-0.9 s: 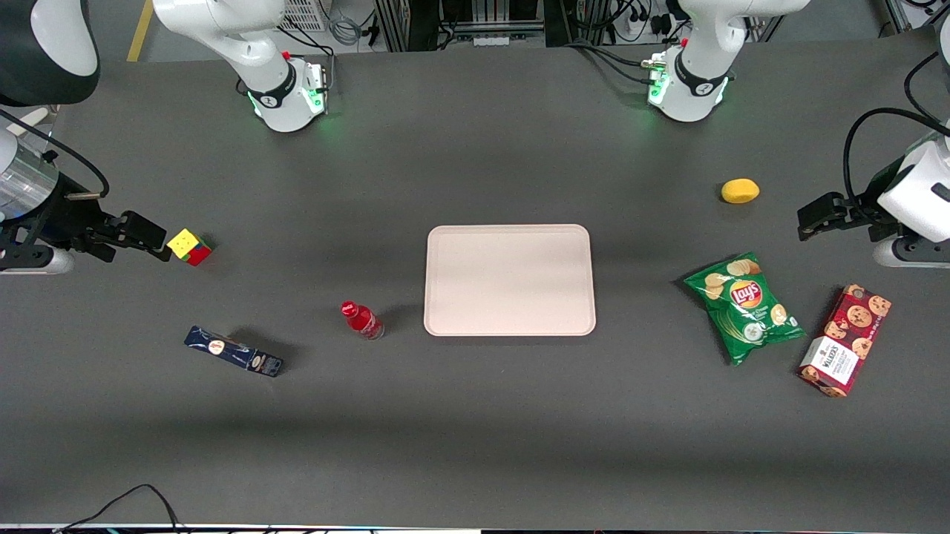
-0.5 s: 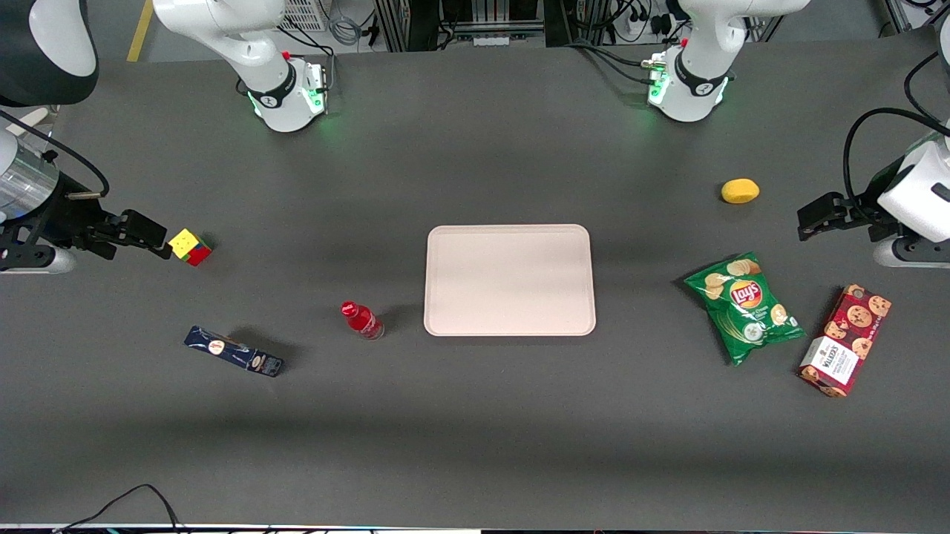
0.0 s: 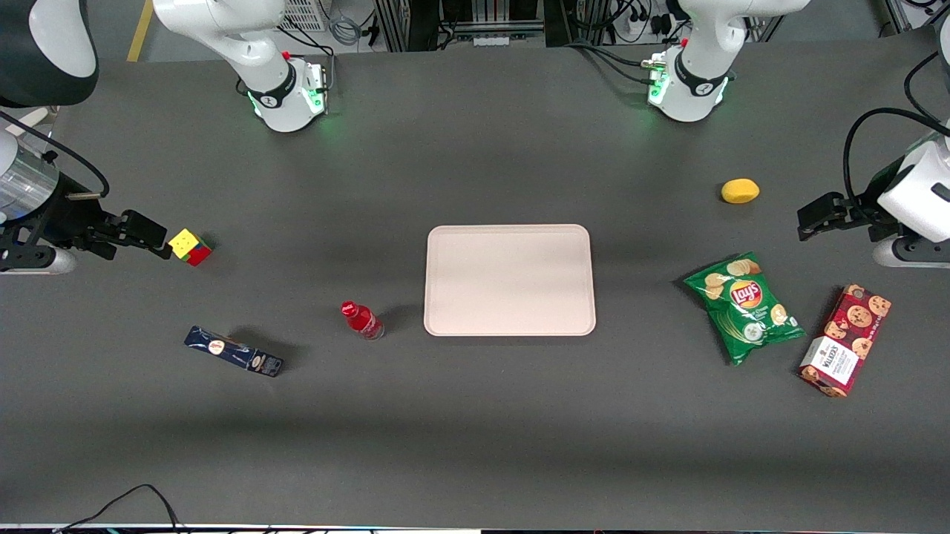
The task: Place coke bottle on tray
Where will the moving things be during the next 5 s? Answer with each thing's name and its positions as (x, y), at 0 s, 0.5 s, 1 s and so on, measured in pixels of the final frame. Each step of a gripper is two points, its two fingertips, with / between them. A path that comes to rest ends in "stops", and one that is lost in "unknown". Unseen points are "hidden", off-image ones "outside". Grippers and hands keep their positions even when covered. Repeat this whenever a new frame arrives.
gripper: (117, 255)/(169, 254) (160, 252)/(214, 245) (234, 232)/(288, 225) (278, 251)/(329, 245) (310, 285)/(356, 279) (326, 301)/(370, 295) (330, 310)/(373, 304) (334, 313)/(376, 307) (335, 312)/(377, 306) (346, 311)/(369, 308) (356, 311)/(377, 307)

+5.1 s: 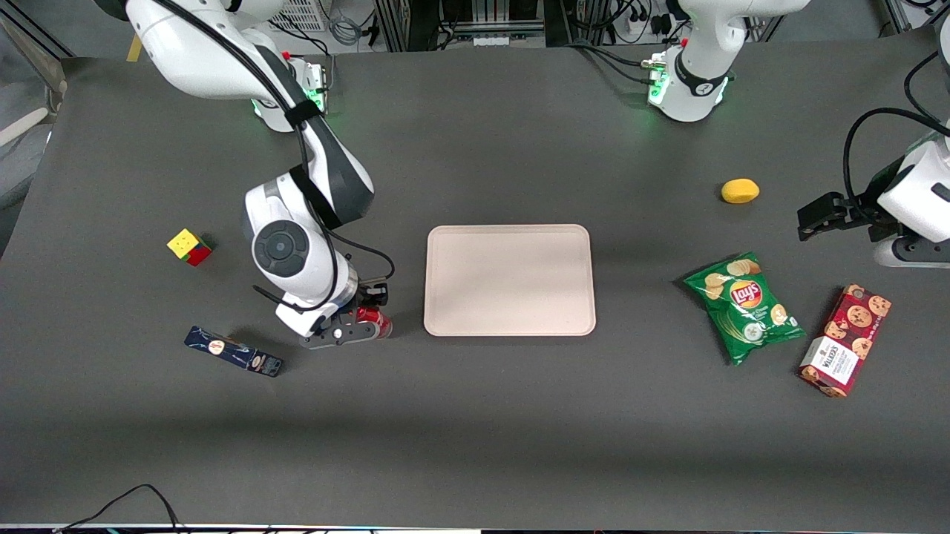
red coke bottle: (371, 319) (358, 310) (383, 292) (419, 289) (450, 286) stops
gripper: (354, 310)/(375, 307) (334, 298)/(359, 294) (361, 278)/(386, 274) (428, 261)/(452, 260) (439, 279)/(461, 278) (443, 281)/(464, 280) (434, 280)/(472, 279) (432, 282)/(476, 281) (354, 245)/(411, 236) (179, 232)/(248, 223) (136, 279)/(192, 280)

